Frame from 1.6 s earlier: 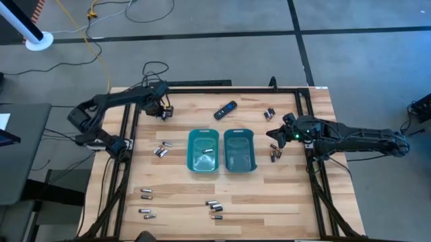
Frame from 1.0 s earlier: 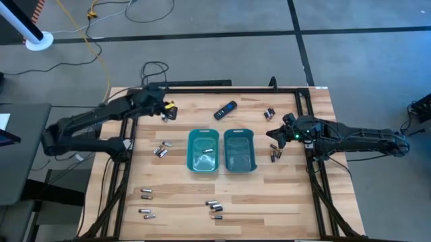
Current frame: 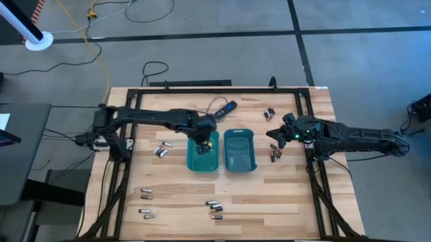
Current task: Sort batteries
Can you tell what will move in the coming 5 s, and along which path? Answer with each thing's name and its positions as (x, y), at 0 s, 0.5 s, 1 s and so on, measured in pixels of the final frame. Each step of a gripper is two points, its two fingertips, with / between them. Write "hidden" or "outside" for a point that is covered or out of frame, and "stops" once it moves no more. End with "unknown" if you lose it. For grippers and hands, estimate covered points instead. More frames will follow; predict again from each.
robot's left gripper: (205, 137)/(206, 139) (205, 148)/(206, 150) (206, 149)/(208, 152) (205, 148)/(206, 152) (204, 143)/(206, 147) (190, 110)/(193, 113) (164, 111)/(167, 113) stops

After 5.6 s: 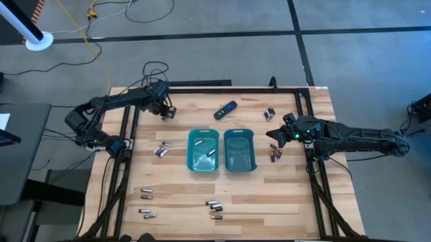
robot's left gripper: (162, 111)/(165, 112) (162, 113)/(165, 114) (161, 113)/(164, 114) (163, 117)/(166, 118) (164, 119)/(166, 119) (166, 112)/(168, 112) (192, 119)/(193, 120) (207, 143)/(208, 145) (206, 154)/(207, 155) (205, 151)/(209, 156) (210, 147)/(214, 153)

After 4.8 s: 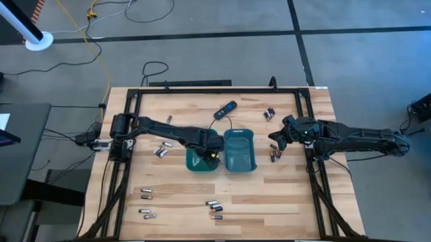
robot's left gripper: (206, 150)/(210, 156) (203, 132)/(206, 138) (180, 119)/(185, 124) (165, 112)/(170, 115) (165, 117)/(170, 120) (166, 122)/(167, 123) (166, 116)/(167, 117) (194, 112)/(195, 113) (238, 131)/(238, 133) (241, 149)/(242, 151) (240, 148)/(242, 153)
robot's right gripper: (268, 136)/(269, 135) (268, 136)/(269, 135) (266, 134)/(267, 133) (266, 134)/(267, 133) (266, 133)/(267, 133) (266, 131)/(267, 130) (265, 132)/(266, 132) (264, 133)/(266, 133) (264, 136)/(265, 135) (263, 141)/(265, 140) (263, 146)/(265, 145)

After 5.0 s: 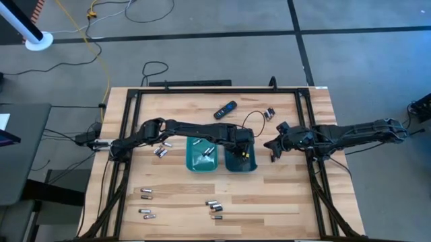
robot's left gripper: (240, 148)/(242, 153) (233, 140)/(236, 146) (198, 128)/(199, 135) (170, 131)/(172, 137) (166, 137)/(168, 142) (171, 140)/(171, 146) (169, 142)/(168, 144) (168, 137)/(169, 139) (178, 127)/(178, 128) (204, 132)/(205, 133) (204, 146)/(206, 147)

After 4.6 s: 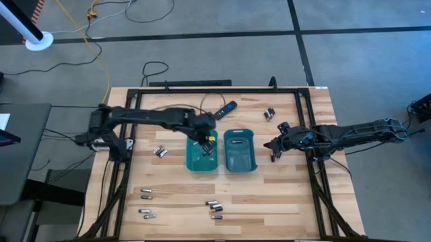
robot's left gripper: (207, 138)/(208, 139) (204, 146)/(205, 148) (203, 144)/(207, 147) (204, 137)/(208, 141) (168, 131)/(172, 135) (155, 143)/(159, 147) (154, 144)/(157, 148) (157, 144)/(161, 148) (159, 145)/(163, 149) (156, 148)/(160, 151) (155, 148)/(156, 149)

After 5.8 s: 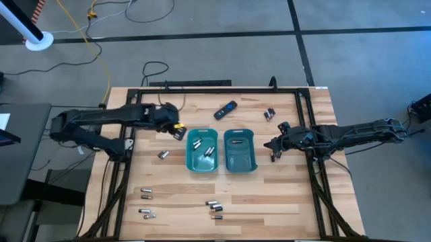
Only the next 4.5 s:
robot's left gripper: (179, 125)/(180, 126) (205, 144)/(206, 145) (205, 152)/(206, 152) (203, 150)/(208, 154) (196, 134)/(200, 138) (162, 133)/(167, 137) (163, 149)/(168, 153) (164, 151)/(168, 155) stops

